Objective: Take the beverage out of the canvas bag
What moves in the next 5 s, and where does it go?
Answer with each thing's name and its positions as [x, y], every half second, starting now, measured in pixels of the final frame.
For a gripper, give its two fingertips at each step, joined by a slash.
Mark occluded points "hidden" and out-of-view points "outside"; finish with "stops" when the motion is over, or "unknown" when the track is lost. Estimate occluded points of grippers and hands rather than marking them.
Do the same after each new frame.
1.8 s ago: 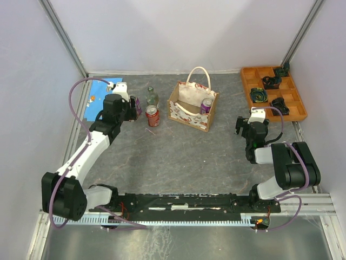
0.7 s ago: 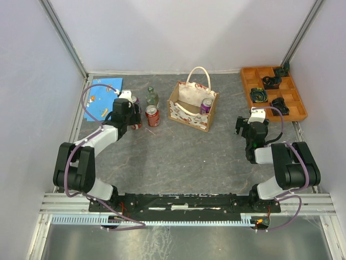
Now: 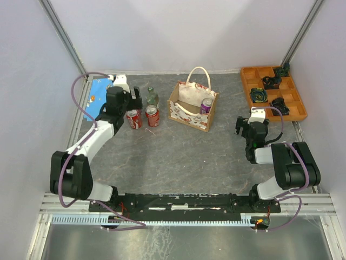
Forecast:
robot's left gripper: [123, 99]/[140, 98] [167, 64]/[183, 72] [192, 91]/[200, 102] [199, 95]/[205, 107] [200, 98]/[206, 111] [204, 96]/[209, 109] [205, 99]/[211, 111] [208, 99]/[212, 107] [208, 100]/[213, 110] stops

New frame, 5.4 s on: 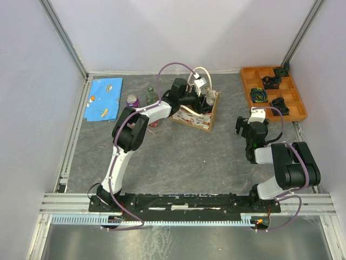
purple soda can: [208, 106] [209, 102] [201, 90] [173, 94] [153, 111] [148, 130] [146, 133] stops
robot's left gripper: [208, 102]/[213, 109] [207, 95]/[213, 102] [204, 79]/[210, 88] [172, 76]/[183, 85] [146, 102]/[158, 109] [141, 127]/[153, 131] [137, 130]/[149, 132] [141, 128]/[151, 131] [137, 121]/[153, 125] [109, 102]/[128, 100] [67, 120]/[84, 109]

